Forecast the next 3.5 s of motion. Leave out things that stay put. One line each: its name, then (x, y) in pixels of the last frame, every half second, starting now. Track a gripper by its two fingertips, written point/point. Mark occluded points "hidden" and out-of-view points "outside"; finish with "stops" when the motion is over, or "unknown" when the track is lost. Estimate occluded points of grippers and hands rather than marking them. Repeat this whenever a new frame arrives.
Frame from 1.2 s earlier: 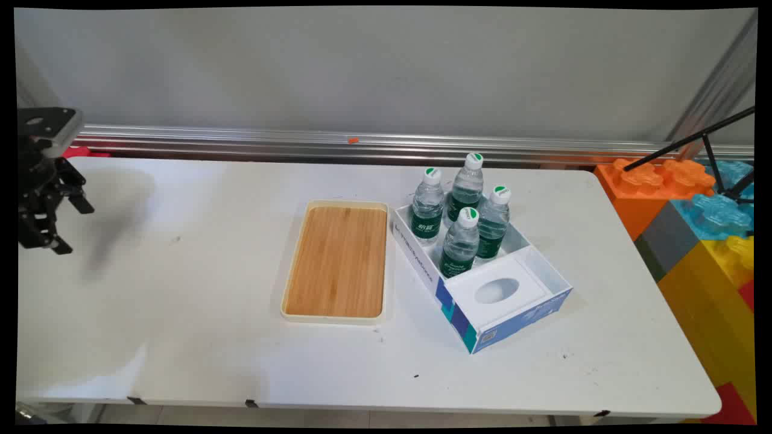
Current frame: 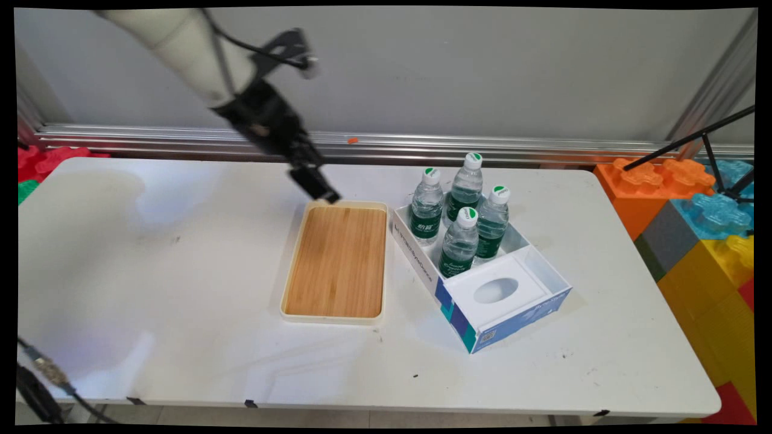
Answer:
water bottle with green label: (427, 209) (427, 209) (428, 209) (428, 209) (428, 198) (420, 147) (388, 153) (356, 162)
robot gripper: (318, 198)/(337, 200) (390, 205)/(405, 203) (416, 212)/(429, 209) (431, 220)/(442, 215) (433, 209)/(444, 203) (429, 161)/(437, 155) (391, 166)/(402, 160) (355, 175)/(368, 169)

